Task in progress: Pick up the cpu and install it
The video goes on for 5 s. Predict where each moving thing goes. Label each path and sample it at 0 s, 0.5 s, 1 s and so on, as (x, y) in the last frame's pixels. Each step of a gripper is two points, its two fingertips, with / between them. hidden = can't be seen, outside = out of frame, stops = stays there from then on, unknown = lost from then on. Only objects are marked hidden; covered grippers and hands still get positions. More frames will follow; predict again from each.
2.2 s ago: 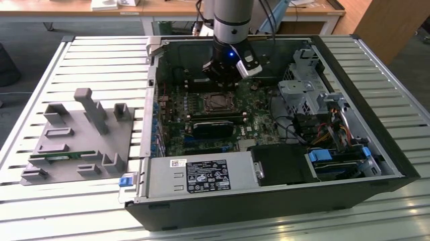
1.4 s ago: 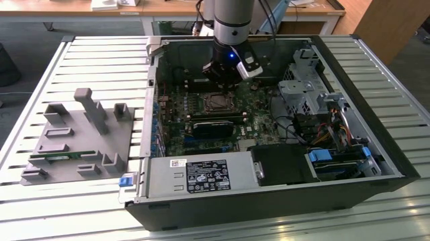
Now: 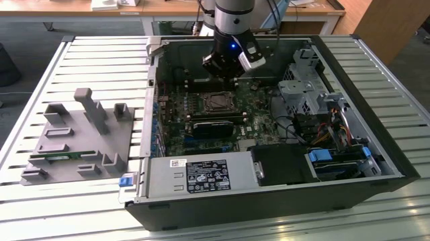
gripper: (225, 90)/(225, 90) (226, 93)/(226, 93) (227, 96)/(226, 96) (227, 99)/(226, 99) (227, 103)/(227, 103) (225, 106)/(225, 106) (220, 108)/(219, 108) (218, 109)/(217, 109) (217, 112)/(217, 112) (215, 112)/(215, 113) (213, 113)/(213, 113)

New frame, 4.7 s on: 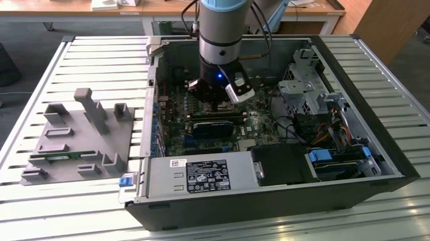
gripper: (214, 113)/(214, 113) (212, 114)/(212, 114) (212, 115)/(212, 115) (211, 115)/(211, 115) (209, 117)/(209, 117) (208, 117)/(208, 117) (207, 117)/(207, 117) stops

